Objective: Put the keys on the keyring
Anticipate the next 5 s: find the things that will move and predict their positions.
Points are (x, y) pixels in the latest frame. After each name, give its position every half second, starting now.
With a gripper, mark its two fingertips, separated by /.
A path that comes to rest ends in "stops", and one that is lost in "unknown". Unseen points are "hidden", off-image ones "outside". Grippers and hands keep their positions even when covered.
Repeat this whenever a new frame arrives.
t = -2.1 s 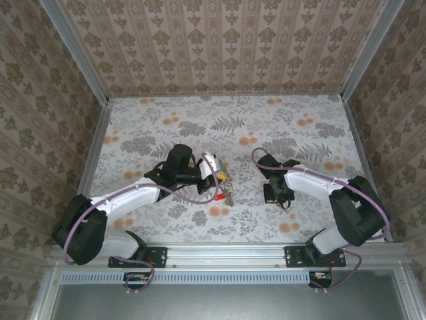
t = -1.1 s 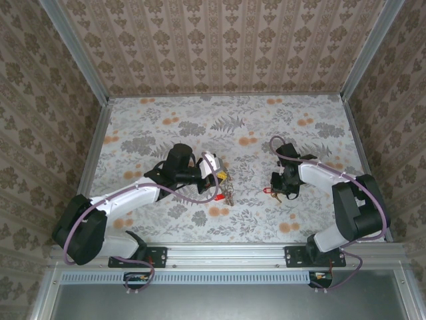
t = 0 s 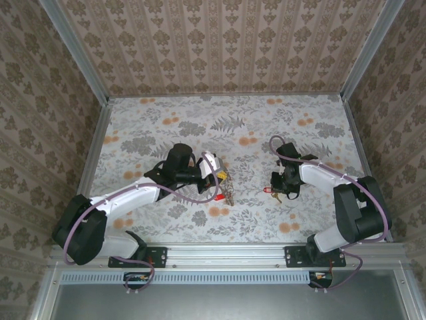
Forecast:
brass key with red tag: (272, 193) (272, 193) (272, 193) (271, 183) (260, 184) (257, 186) (256, 185) (247, 184) (241, 183) (238, 182) (235, 181)
robot's right gripper: (275, 190)/(277, 191) (275, 190)/(277, 191) (275, 191)/(277, 191) (275, 186)/(275, 186) (261, 179)/(262, 179) (256, 182)/(257, 182) (252, 186)/(252, 186) (247, 184)/(247, 184) (238, 179)/(238, 178) (233, 177)/(233, 177) (232, 176)/(232, 175)

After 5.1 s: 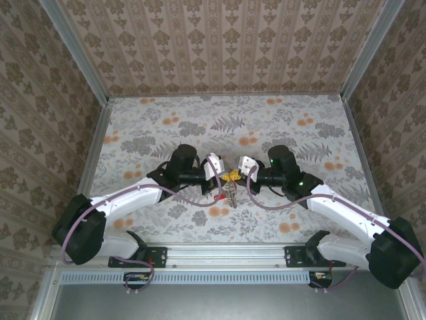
robot's right gripper: (231, 175)/(231, 175) (232, 173)/(232, 173) (233, 172)/(233, 171) (236, 169)/(236, 168) (240, 169)/(243, 164) (246, 174)/(249, 167) (239, 182)/(240, 175) (237, 182)/(237, 179) stops

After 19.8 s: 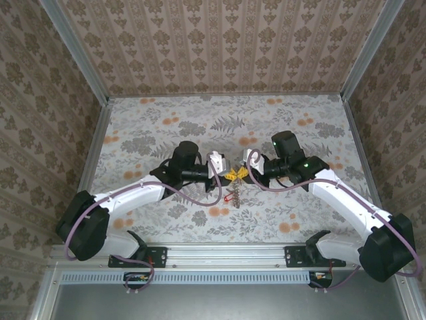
robot's right gripper: (238, 176)/(238, 176) (240, 178)/(240, 178) (241, 177)/(241, 174) (239, 175)/(239, 175) (240, 176)/(240, 175) (240, 177)/(240, 175) (241, 177)/(242, 173) (246, 177)/(247, 170) (242, 175)/(243, 173) stops

